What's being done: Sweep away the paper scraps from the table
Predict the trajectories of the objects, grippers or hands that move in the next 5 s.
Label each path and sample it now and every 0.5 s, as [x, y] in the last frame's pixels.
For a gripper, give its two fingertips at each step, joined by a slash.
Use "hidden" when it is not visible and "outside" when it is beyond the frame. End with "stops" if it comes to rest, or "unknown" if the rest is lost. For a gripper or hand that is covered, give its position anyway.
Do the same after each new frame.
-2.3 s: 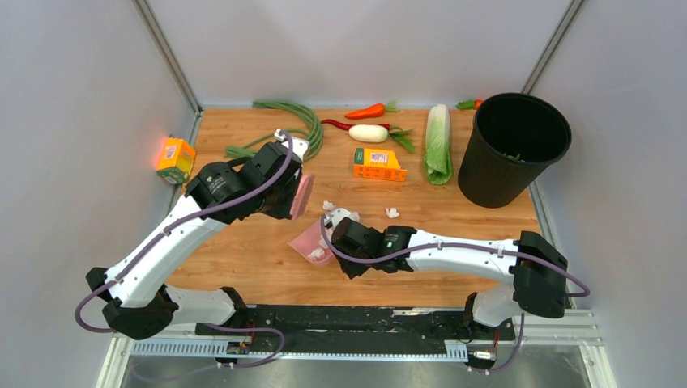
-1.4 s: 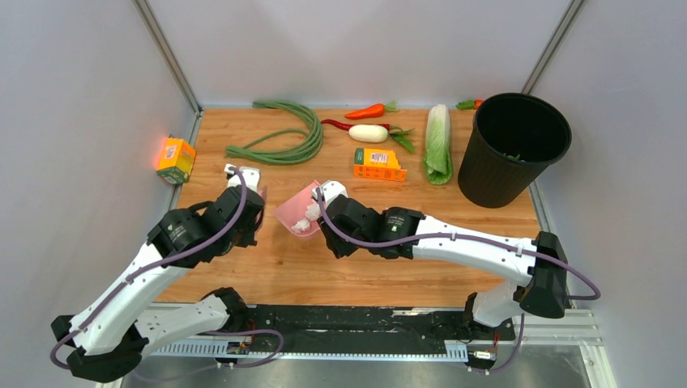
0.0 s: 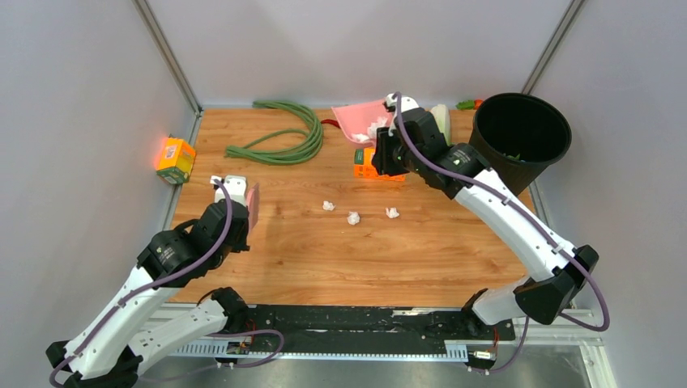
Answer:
pink hand brush: [251, 210] [251, 210] [249, 210] [248, 209] [247, 209] [248, 209] [251, 210] [256, 208] [273, 198] [327, 189] [330, 188]
pink dustpan: [363, 123] [418, 100] [469, 83] [494, 79] [496, 78] [508, 75] [512, 78] [510, 76] [491, 62] [425, 116] [417, 156]
white paper scrap 1: [362, 137] [414, 110] [469, 94] [503, 91] [501, 90] hidden [496, 147] [501, 148] [502, 148] hidden hidden
white paper scrap 2: [376, 128] [425, 111] [477, 97] [508, 89] [503, 87] hidden hidden hidden hidden hidden hidden
robot's left gripper: [242, 229]/[242, 229] [242, 229]/[242, 229] [241, 230]/[241, 230] [239, 230]/[239, 230] [238, 230]/[238, 230] [240, 231]/[240, 231] [241, 232]/[241, 232] [243, 232]/[243, 232] [262, 212]/[262, 212] [316, 196]/[316, 196] [326, 187]/[326, 187]
robot's right gripper: [375, 161]/[383, 160] [428, 126]/[436, 127] [460, 116]/[466, 120] [479, 106]/[482, 113] [488, 96]/[488, 104] [495, 96]/[492, 104] [498, 95]/[494, 102] [501, 98]/[495, 105] [480, 93]/[477, 100] [423, 147]/[427, 153] [423, 197]/[430, 200]

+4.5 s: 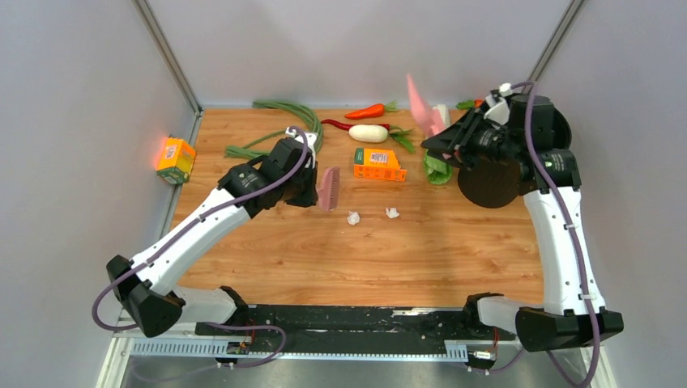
pink hand brush: [326, 190] [330, 187] [323, 195] [302, 209] [289, 198] [273, 195] [283, 206] [297, 216] [310, 224] [305, 230] [294, 226]
pink dustpan: [426, 113] [417, 155] [409, 176] [385, 191] [355, 222] [346, 248] [333, 253] [325, 253] [321, 252] [319, 250] [314, 246]
white paper scrap 3: hidden [327, 206] [325, 206] hidden [304, 222] [304, 221] [304, 221] [304, 221] hidden hidden hidden
robot's left gripper: [315, 197]/[315, 197] [326, 187]/[326, 187] [318, 198]/[318, 198] [295, 222]/[295, 222] [277, 193]/[277, 193] [268, 193]/[268, 193] [280, 201]/[280, 201] [294, 216]/[294, 216] [303, 225]/[303, 225] [297, 232]/[297, 232] [281, 227]/[281, 227]
robot's right gripper: [425, 144]/[429, 149] [423, 196]/[430, 200] [415, 201]/[423, 204] [397, 216]/[405, 216] [373, 246]/[381, 243] [371, 266]/[378, 262] [361, 273]/[367, 268] [352, 271]/[358, 265] [352, 272]/[357, 266] [351, 272]/[356, 266] [346, 267]/[351, 262]

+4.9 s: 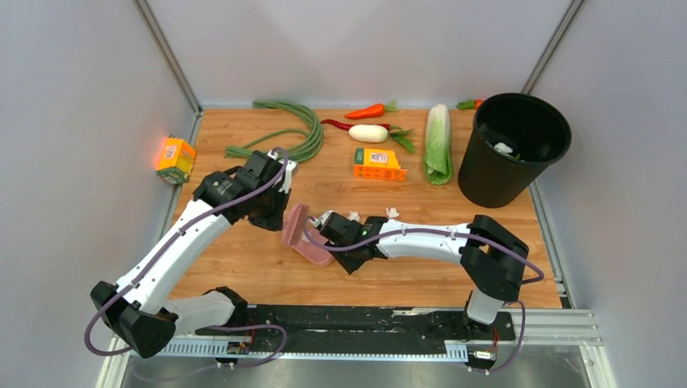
pink hand brush: [293, 225] [295, 223] [280, 202] [239, 202] [236, 208] [248, 213] [262, 216] [274, 217] stops
pink dustpan: [316, 247] [306, 241] [298, 230] [293, 214] [291, 181] [316, 144] [342, 128] [386, 92] [468, 64] [494, 71] [489, 81]
robot's left gripper: [280, 227]/[280, 227] [284, 231]/[284, 231] [261, 219]/[261, 219] [219, 220]/[219, 220] [227, 231]/[227, 231] [238, 229]/[238, 229] [254, 230]/[254, 230] [264, 231]/[264, 231] stops
robot's right gripper: [347, 268]/[352, 262] [334, 269]/[340, 264] [326, 259]/[333, 254] [319, 250]/[326, 246] [309, 217]/[317, 213] [334, 177]/[342, 174] [358, 165]/[366, 163] [390, 127]/[398, 127] [451, 103]/[458, 106] [474, 98]/[477, 105] [473, 103]/[473, 110]

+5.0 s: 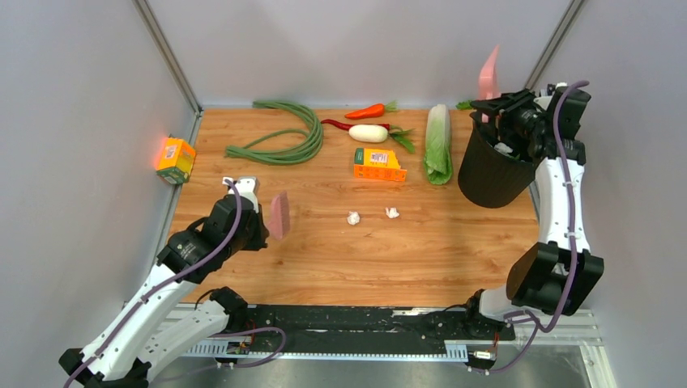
pink hand brush: [277, 217] [282, 219] [289, 221] [297, 222] [329, 197] [372, 202] [395, 216] [360, 217] [325, 221] [302, 229] [278, 194]
pink dustpan: [488, 80] [494, 85] [509, 80] [478, 88] [403, 172] [404, 183] [426, 183] [421, 191] [398, 201] [371, 223] [347, 247]
white paper scrap 4: [353, 218] [353, 218] [353, 218] [353, 218] [353, 218] [353, 218] [353, 218] [347, 220] [315, 226] [295, 232] [293, 233]
white paper scrap 5: [392, 212] [392, 212] [392, 212] [392, 212] [392, 212] [392, 212] hidden hidden hidden hidden [304, 229]
robot's left gripper: [266, 232]/[266, 232] [271, 233]/[271, 233] [275, 235]/[275, 235] [283, 235]/[283, 235] [315, 205]/[315, 205] [357, 203]/[357, 203] [381, 211]/[381, 211] [343, 217]/[343, 217] [308, 222]/[308, 222] [288, 232]/[288, 232] [269, 203]/[269, 203]
robot's right gripper: [472, 103]/[473, 111] [477, 105]/[473, 112] [491, 97]/[486, 104] [458, 118]/[458, 124] [397, 207]/[405, 210] [404, 221]/[413, 223] [419, 222]/[428, 225] [417, 230]/[426, 232] [401, 235]/[410, 237] [385, 253]/[393, 252] [369, 274]/[377, 271]

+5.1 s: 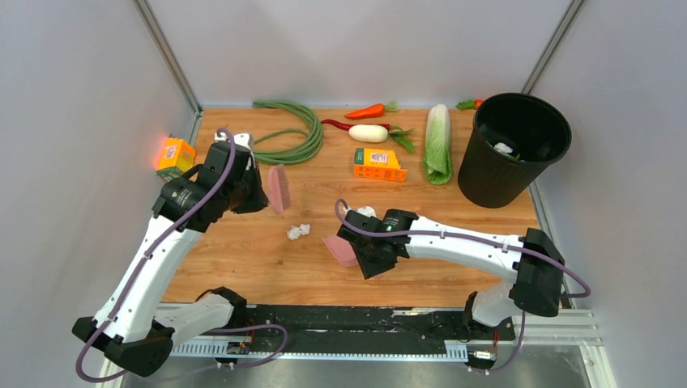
pink hand brush: [276, 190] [259, 208] [274, 220] [296, 226] [308, 233] [311, 240] [307, 237] [289, 220] [275, 211] [275, 213] [281, 214]
pink dustpan: [345, 250] [332, 257] [321, 274] [320, 268] [322, 263] [324, 259] [325, 256] [325, 250] [319, 233] [314, 208] [337, 180]
white paper scrap 4: [293, 233] [293, 233] [293, 233] [305, 236] hidden hidden [326, 258] [326, 255] [322, 241] [316, 219] [341, 196]
white paper scrap 5: [304, 229] [304, 229] [304, 229] [314, 231] hidden hidden hidden hidden hidden [322, 216] [346, 193]
robot's left gripper: [265, 200]/[265, 200] [252, 215]/[252, 215] [271, 225]/[271, 225] [288, 233]/[288, 233] [296, 239]/[296, 239] [297, 245]/[297, 245] [292, 254]/[292, 254] [277, 230]/[277, 230] [259, 231]/[259, 231] [265, 232]/[265, 232] [269, 232]/[269, 232]
robot's right gripper: [368, 276]/[376, 272] [358, 280]/[366, 276] [351, 295]/[357, 290] [345, 291]/[352, 286] [354, 285]/[360, 280] [354, 284]/[361, 279] [355, 284]/[361, 279] [354, 280]/[360, 275] [345, 266]/[352, 262] [339, 245]/[346, 240] [361, 218]/[369, 215]

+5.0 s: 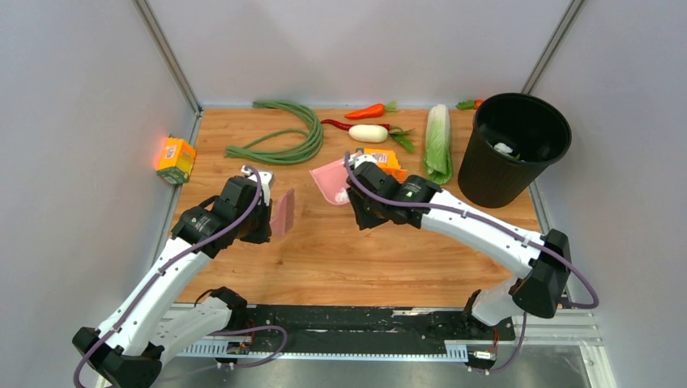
pink dustpan: [336, 181] [368, 148] [402, 104] [444, 84] [486, 71] [504, 70] [518, 68] [522, 61] [532, 60] [540, 61] [546, 62]
white paper scrap 4: [340, 197] [367, 163] [399, 118] [438, 99] [479, 86] [500, 84] [516, 84] [526, 79] hidden hidden hidden
white paper scrap 5: [346, 194] [372, 161] [405, 119] [444, 102] [484, 90] [504, 89] [520, 88] hidden hidden hidden hidden
robot's right gripper: [359, 220]/[367, 217] [383, 189]/[391, 187] [405, 148]/[413, 148] [438, 128]/[446, 129] [467, 114]/[474, 117] [479, 106]/[483, 111] [490, 99]/[491, 105] [496, 86]/[494, 92] [507, 78]/[502, 84] [524, 84]/[517, 87] [509, 84]/[503, 88]

